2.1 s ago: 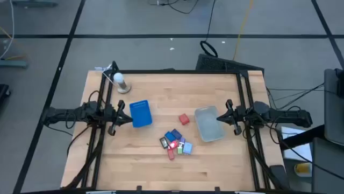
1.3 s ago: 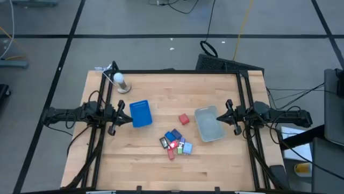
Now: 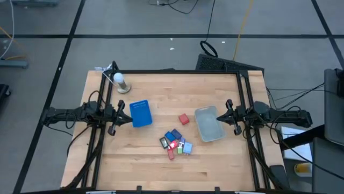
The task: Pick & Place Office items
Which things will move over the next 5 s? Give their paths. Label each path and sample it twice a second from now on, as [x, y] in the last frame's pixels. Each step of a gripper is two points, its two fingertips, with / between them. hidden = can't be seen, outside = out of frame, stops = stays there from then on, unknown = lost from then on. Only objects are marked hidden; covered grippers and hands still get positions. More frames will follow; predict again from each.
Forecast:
robot's left gripper: [133, 120]/[133, 121] [133, 120]/[133, 121] [133, 120]/[133, 121] [127, 110]/[126, 111] [130, 103]/[130, 104] [137, 99]/[137, 100] [150, 97]/[150, 99] [157, 98]/[157, 99] [160, 96]/[160, 97] stops
robot's right gripper: [217, 120]/[217, 120] [217, 120]/[217, 120] [217, 120]/[217, 120] [217, 119]/[217, 119] [218, 116]/[218, 116] [217, 105]/[217, 105] [212, 100]/[212, 100] [209, 98]/[209, 98] [206, 101]/[206, 101] [199, 103]/[199, 102] [194, 105]/[196, 99]

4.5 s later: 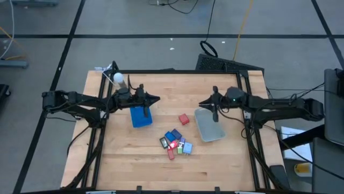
robot's right gripper: [199, 103]/[199, 102] [194, 105]/[196, 99] [186, 110]/[186, 102] [180, 115]/[179, 105] [183, 121]/[179, 112] [183, 122]/[180, 113] [184, 125]/[181, 115] [182, 125]/[179, 116] [181, 125]/[179, 118] [180, 126]/[179, 123] [176, 124]/[176, 119]

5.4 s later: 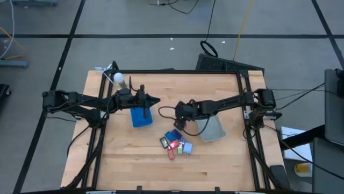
red box: hidden [182, 123] [182, 124] [183, 124] [178, 123] hidden hidden hidden [185, 112] [197, 115] [212, 120]
grey plastic tray: [210, 124] [210, 126] [216, 128] [221, 131] stops
robot's right gripper: [175, 118]/[181, 110] [175, 120]/[181, 114] [173, 120]/[180, 115] [178, 123]/[186, 118] [171, 123]/[177, 117] [175, 125]/[181, 118] [174, 126]/[180, 119] [175, 122]/[178, 117] [180, 116]/[182, 109] [200, 117]/[201, 110] [215, 118]/[216, 111]

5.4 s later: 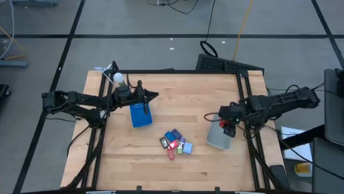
red box: [224, 123] hidden hidden hidden hidden [220, 130] hidden hidden [219, 116] hidden hidden
grey plastic tray: [221, 131] [221, 131] [221, 131] [221, 131] [221, 131] [221, 131] [222, 131] [221, 125] [219, 118] [212, 109] [206, 104]
robot's right gripper: [223, 127]/[224, 120] [222, 132]/[224, 125] [219, 134]/[221, 128] [219, 137]/[223, 127] [213, 131]/[218, 121] [211, 136]/[213, 128] [215, 143]/[217, 136] [215, 146]/[218, 138] [220, 137]/[220, 135] [212, 123]/[212, 123] [207, 119]/[207, 118]

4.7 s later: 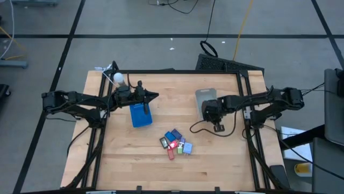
robot's left gripper: [159, 94]/[159, 95] [159, 94]/[159, 94] [159, 94]/[159, 94] [159, 94]/[159, 95] [159, 94]/[159, 95] [159, 96]/[159, 97] [159, 98]/[159, 98] [164, 110]/[164, 111] [163, 123]/[163, 124] [167, 133]/[169, 139] [163, 135]/[167, 148]
robot's right gripper: [209, 119]/[209, 119] [206, 119]/[206, 118] [210, 117]/[210, 109] [204, 117]/[205, 109] [210, 109]/[210, 109] [212, 114]/[212, 114] [211, 108]/[211, 108] stops

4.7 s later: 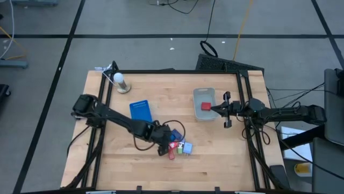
black eraser: hidden hidden hidden hidden hidden [161, 133] [154, 129] [141, 123] [135, 115] [134, 107] [132, 100]
robot's left gripper: [165, 134]/[169, 145] [163, 135]/[166, 148] [164, 135]/[168, 149] [163, 136]/[167, 148] [162, 138]/[164, 147] [161, 129]/[163, 139] [158, 125]/[157, 137] [143, 118]/[142, 129] [137, 113]/[137, 122] [135, 106]/[136, 115] [134, 97]/[139, 105]

